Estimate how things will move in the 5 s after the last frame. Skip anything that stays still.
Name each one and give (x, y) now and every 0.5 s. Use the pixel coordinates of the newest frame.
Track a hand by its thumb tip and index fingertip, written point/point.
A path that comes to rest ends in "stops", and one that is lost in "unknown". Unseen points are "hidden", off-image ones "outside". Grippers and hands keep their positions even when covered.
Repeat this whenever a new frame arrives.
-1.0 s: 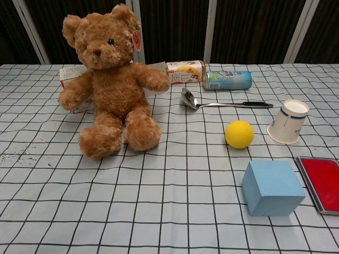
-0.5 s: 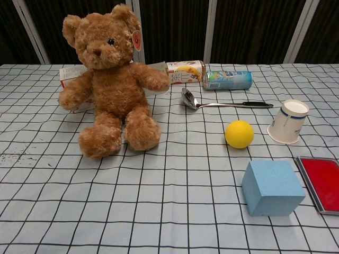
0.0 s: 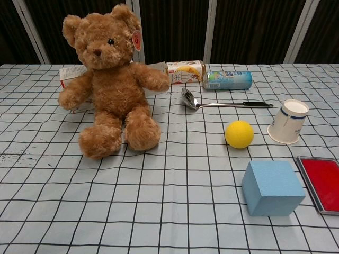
five-fingered robot hand: outside outside outside (27, 109)/(25, 94) (59, 107)/(56, 96) (79, 100)/(73, 92) (87, 98)/(80, 91) (83, 97)/(77, 90) (78, 99)/(72, 93) (82, 87)/(74, 80) (73, 95)/(65, 88)

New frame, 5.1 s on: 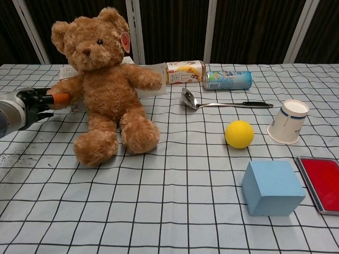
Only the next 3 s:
five-fingered robot hand: (70, 98)/(63, 91) (75, 88)/(67, 80) (73, 94)/(66, 85) (69, 89)/(60, 80) (66, 93)/(56, 84) (65, 88)/(53, 75) (59, 84)/(47, 67)

